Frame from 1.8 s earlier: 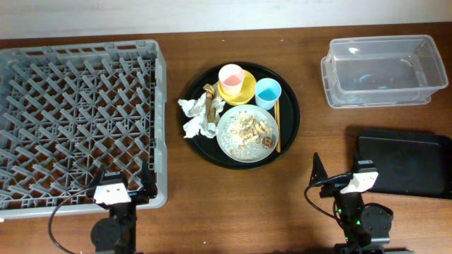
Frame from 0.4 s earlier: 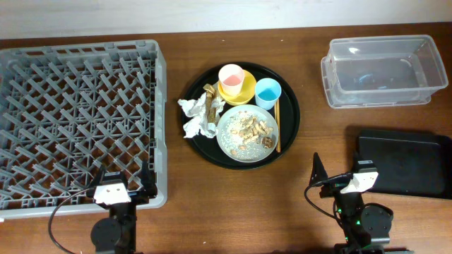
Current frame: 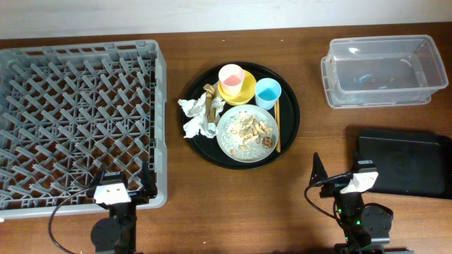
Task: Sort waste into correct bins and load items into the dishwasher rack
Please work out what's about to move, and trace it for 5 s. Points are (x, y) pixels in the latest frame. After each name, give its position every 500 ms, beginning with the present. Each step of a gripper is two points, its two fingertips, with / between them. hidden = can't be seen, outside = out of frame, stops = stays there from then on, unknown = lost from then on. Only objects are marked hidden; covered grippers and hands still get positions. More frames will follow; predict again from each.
robot's left gripper: (102, 166)/(140, 160) (102, 166)/(140, 160) (102, 166)/(140, 160) (102, 166)/(140, 160) (156, 161)/(188, 182) (154, 149)/(187, 178) (171, 116)/(204, 127) (200, 93)/(223, 99) (207, 109)/(218, 110) (212, 109)/(221, 110) (233, 109)/(245, 110)

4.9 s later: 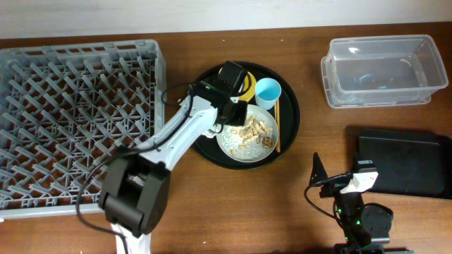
pink cup: hidden hidden hidden (230, 79) (226, 79) (212, 64) (174, 54) (139, 74) (138, 84) (138, 89) (130, 95)
robot's left gripper: (231, 116)/(238, 117) (243, 89)/(262, 93) (227, 75)/(244, 84) (231, 83)/(246, 92) (233, 85)/(237, 86) (236, 76)/(236, 76) (163, 47)/(163, 47) (140, 71)/(140, 71) (123, 77)/(123, 77) (126, 83)/(126, 82) (110, 99)/(113, 92)

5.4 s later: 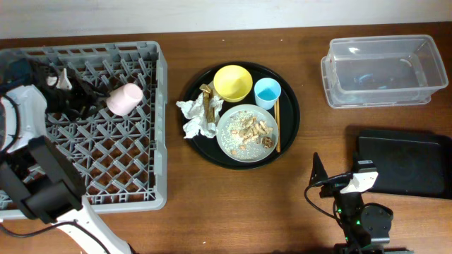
robot's left gripper: (102, 106)/(108, 96) (89, 81)/(89, 81) (135, 90)/(135, 90) (107, 97)/(107, 97) (119, 84)/(119, 84) (102, 100)/(102, 100) (117, 65)/(129, 60) (227, 57)/(254, 65) (273, 83)/(289, 101) (273, 98)/(280, 106) (277, 96)/(277, 96)

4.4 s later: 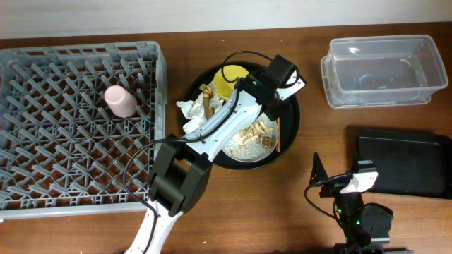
blue cup: hidden hidden (169, 99) (161, 109) (139, 124) (133, 131) (131, 130) (124, 147) stops
robot's left gripper: (272, 96)/(282, 107) (276, 100)/(276, 100) (219, 73)/(219, 73) (152, 94)/(152, 94) (118, 117)/(118, 117) (118, 123)/(118, 123) (115, 128)/(114, 127) (86, 154)/(88, 151) (121, 128)/(121, 128) (107, 143)/(107, 143) (110, 117)/(110, 117)

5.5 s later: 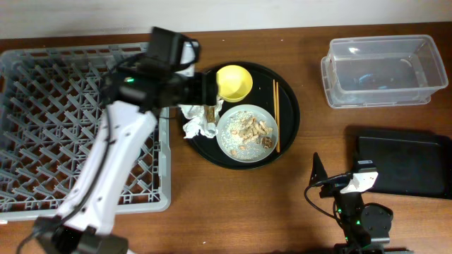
yellow bowl: (233, 83) (233, 83) (233, 83) (233, 83) (233, 83) (226, 71) (159, 66) (93, 83) (81, 93) (81, 99) (86, 100)
robot's left gripper: (183, 86)/(218, 87) (217, 72)/(241, 87) (238, 78)/(257, 95) (241, 83)/(254, 94) (243, 91)/(247, 95) (245, 80)/(245, 80) (158, 56)/(158, 56) (79, 68)/(79, 68) (68, 88)/(68, 88) (70, 91)/(70, 91) (79, 91)/(79, 91)

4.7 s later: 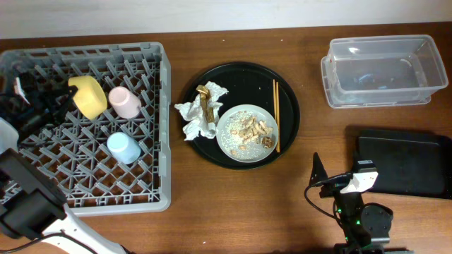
pink cup: (125, 102) (124, 103) (122, 106) (114, 115) stops
blue cup: (124, 147) (122, 149) (120, 152) (109, 164) stops
yellow bowl: (88, 97) (84, 102) (72, 113) (15, 154) (18, 152) (18, 152) (18, 152) (19, 153) (20, 158) (26, 161) (54, 124)
grey dishwasher rack: (83, 130) (82, 131) (80, 134) (74, 143) stops
robot's left gripper: (77, 89)/(77, 89) (79, 95)/(77, 93) (65, 106)/(68, 98) (20, 107)/(30, 95) (8, 141)/(15, 130) (7, 140)/(14, 130) (39, 136)/(50, 129) (28, 138)/(40, 130) (26, 153)/(39, 145) (41, 148)/(41, 148) (84, 79)/(84, 79)

